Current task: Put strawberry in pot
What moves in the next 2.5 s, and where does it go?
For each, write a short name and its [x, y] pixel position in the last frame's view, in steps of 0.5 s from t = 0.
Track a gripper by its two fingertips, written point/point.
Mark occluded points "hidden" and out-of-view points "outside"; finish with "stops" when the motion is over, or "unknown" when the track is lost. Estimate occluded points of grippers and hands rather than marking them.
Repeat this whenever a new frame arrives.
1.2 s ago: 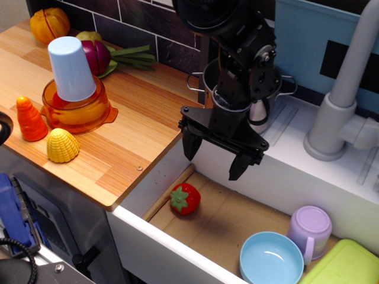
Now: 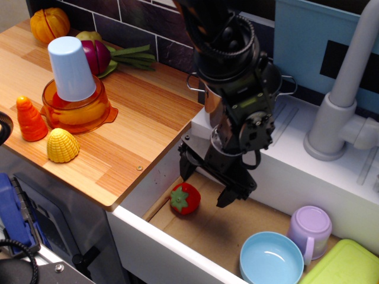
red toy strawberry: [185, 199] [186, 199] [191, 200] [193, 203] [208, 171] [251, 105]
black robot gripper: [184, 180]/[220, 206] [180, 188]/[214, 214] [174, 196]/[208, 219] [176, 204]/[207, 221] [185, 173]/[225, 191] [224, 107]/[269, 129]

